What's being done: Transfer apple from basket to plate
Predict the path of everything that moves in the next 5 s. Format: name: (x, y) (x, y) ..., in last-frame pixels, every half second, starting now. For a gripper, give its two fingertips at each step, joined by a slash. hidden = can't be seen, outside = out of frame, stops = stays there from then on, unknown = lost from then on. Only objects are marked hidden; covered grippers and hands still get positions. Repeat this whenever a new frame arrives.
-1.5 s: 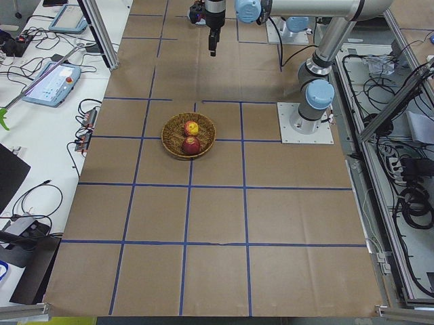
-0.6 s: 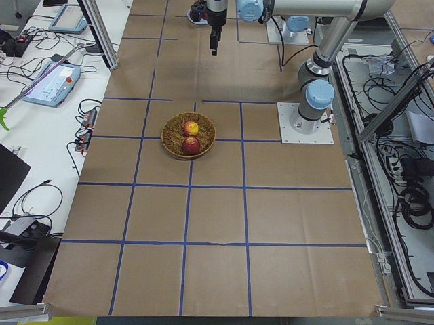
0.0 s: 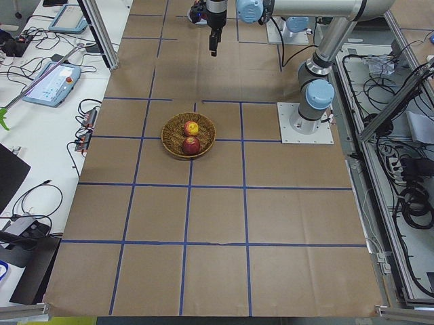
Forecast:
yellow-red apple: (191, 128) (191, 128) (191, 128) (191, 128) (191, 128) (191, 128) (192, 128) (191, 124) (190, 119) (190, 98) (192, 71)
right gripper: (214, 56)/(214, 51) (206, 77)/(207, 71) (199, 98)/(200, 92) (192, 120)/(194, 112) (188, 125)/(194, 117) (183, 129)/(194, 122) (184, 132)/(194, 125) (184, 130)/(193, 122) (183, 124)/(193, 117) (184, 103)/(193, 96) (187, 75)/(194, 69)

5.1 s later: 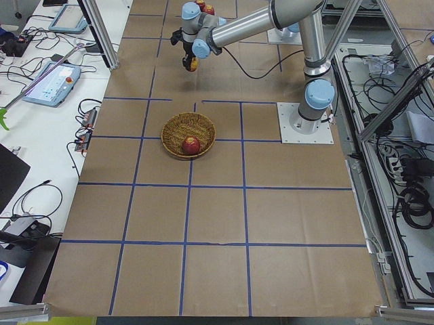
right gripper: (188, 69)/(194, 63) (188, 68)/(195, 62) (188, 68)/(196, 61) (189, 67)/(197, 60) (188, 57)/(196, 49) (191, 50)/(197, 42) (200, 51)/(204, 43) (209, 51)/(210, 45) (211, 52)/(212, 46) stops

